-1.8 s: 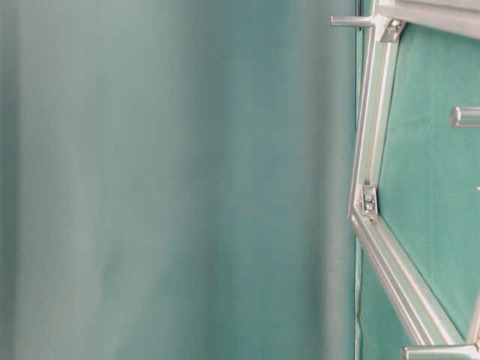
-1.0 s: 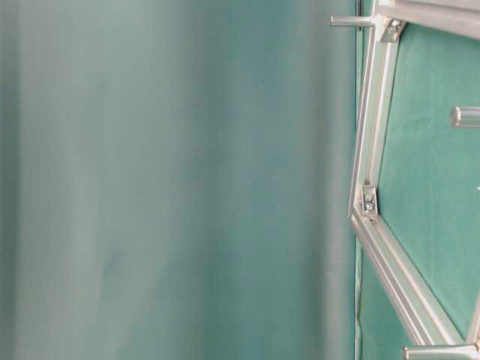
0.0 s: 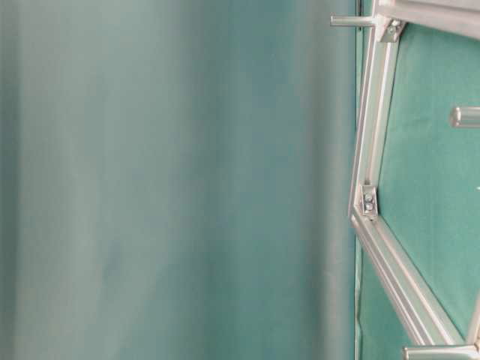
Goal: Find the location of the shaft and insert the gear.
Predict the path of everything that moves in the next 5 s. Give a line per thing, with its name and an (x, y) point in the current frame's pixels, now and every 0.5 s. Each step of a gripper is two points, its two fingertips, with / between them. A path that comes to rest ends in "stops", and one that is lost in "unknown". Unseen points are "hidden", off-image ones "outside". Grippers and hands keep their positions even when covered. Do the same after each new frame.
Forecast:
blue plastic gear: hidden hidden hidden (359, 28) (392, 83) (430, 111) (445, 123) (460, 135) (459, 107) (454, 90) (450, 106)
black robot gripper: outside outside outside (351, 15)/(321, 39) (387, 82)/(350, 95) (431, 118)/(386, 124) (451, 138)/(402, 140) (471, 157)/(418, 156) (464, 114)/(412, 117) (467, 85)/(410, 95) (463, 107)/(403, 116)

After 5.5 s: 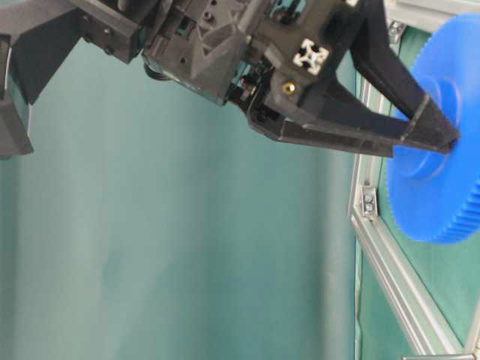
blue plastic gear: (448, 129) (457, 131) (470, 131) (472, 128) (476, 124) (478, 118) stops
black robot gripper: (456, 142)/(395, 146) (463, 148)/(403, 151) (478, 148)/(418, 151) (478, 146)/(420, 148) (478, 141)/(429, 144) (478, 124)/(459, 132) (478, 126)/(468, 133) (478, 126)/(468, 133) (478, 124)/(466, 130) (434, 110)/(415, 120) (374, 94)/(351, 108)

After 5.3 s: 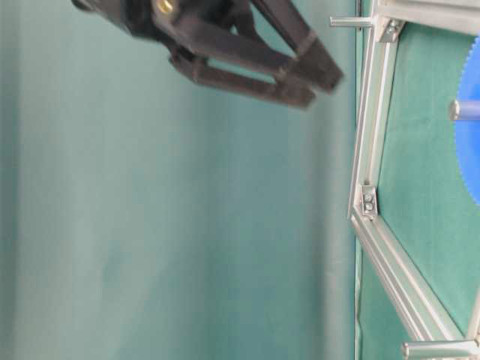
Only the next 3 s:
black robot gripper: (337, 83)/(311, 101) (294, 37)/(267, 49) (259, 0)/(232, 8) outside outside outside outside

